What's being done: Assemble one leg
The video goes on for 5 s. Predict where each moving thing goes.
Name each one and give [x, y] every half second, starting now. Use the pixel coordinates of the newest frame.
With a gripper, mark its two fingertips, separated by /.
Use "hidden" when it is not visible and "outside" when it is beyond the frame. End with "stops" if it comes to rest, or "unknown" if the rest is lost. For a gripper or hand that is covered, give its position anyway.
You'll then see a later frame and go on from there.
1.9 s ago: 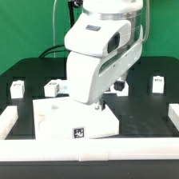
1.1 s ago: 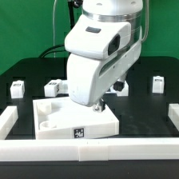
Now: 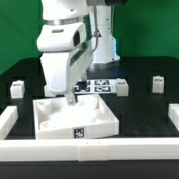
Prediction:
white square tabletop: [75, 117] [75, 117] [75, 117] [75, 117] [69, 118] [69, 118] [94, 119] [116, 121] [139, 123] stops
gripper: [73, 103]/[81, 90] [65, 101]/[61, 91] [67, 109]/[65, 98] [67, 111]/[65, 100] [66, 106]/[65, 105] [65, 106]/[65, 105] [88, 106]/[87, 105] [123, 109]/[122, 108] [131, 111]/[131, 110] [133, 116]/[129, 106] [133, 117]/[128, 105]

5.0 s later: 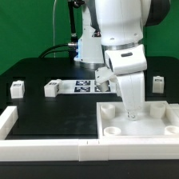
gripper: [133, 117]/[128, 105] [128, 93]/[127, 84] [123, 96]/[132, 86] [119, 94]/[142, 87] [128, 87]/[153, 85] [138, 85]/[163, 82] [140, 79]/[165, 78] [143, 79]/[166, 79] [146, 80]/[169, 80] [146, 81]/[168, 81] [153, 81]/[163, 81]

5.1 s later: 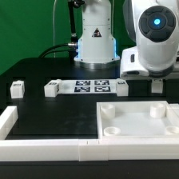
white table leg with tags: [157, 84] [155, 72] [156, 68] [154, 65] [155, 62] [157, 66] [162, 72] [164, 83] [165, 92] [163, 94] [173, 103]
gripper: [153, 81]/[163, 81] [150, 65]/[161, 64] [152, 66]/[162, 65] [148, 61]/[159, 60] [149, 58]/[161, 56] [149, 63]/[162, 61] [153, 69]/[167, 67] [155, 78]/[169, 75] [156, 90]/[170, 86] [150, 90]/[165, 87] [160, 100]/[174, 97]

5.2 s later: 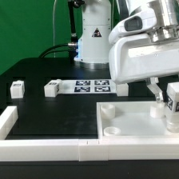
white table leg with tags: [176, 106] [175, 110] [173, 113] [173, 113] [173, 113] [173, 113] [173, 113] [173, 113] [173, 112] stops
gripper: [166, 101]/outside [166, 106]/outside [164, 111]/[177, 108] [156, 113]/outside [155, 95]/outside [159, 102]/outside [152, 108]/outside [160, 108]/outside [165, 106]/outside [164, 105]/outside [175, 102]/outside

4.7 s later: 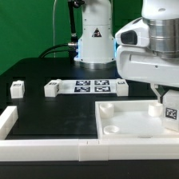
gripper: [168, 103]/outside [176, 101]/outside [165, 101]/outside [161, 109]/outside [158, 112]/outside [165, 111]/outside [165, 109]/outside [167, 108]/outside [168, 107]/[177, 115] [164, 104]/outside [163, 109]/outside

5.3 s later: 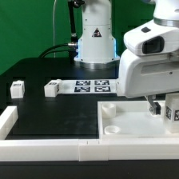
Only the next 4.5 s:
gripper: [160, 113]/outside [169, 111]/outside [170, 110]/outside [174, 109]/outside [177, 109]/outside [169, 106]/outside [164, 112]/outside [161, 114]/outside [171, 113]/outside [170, 110]/outside

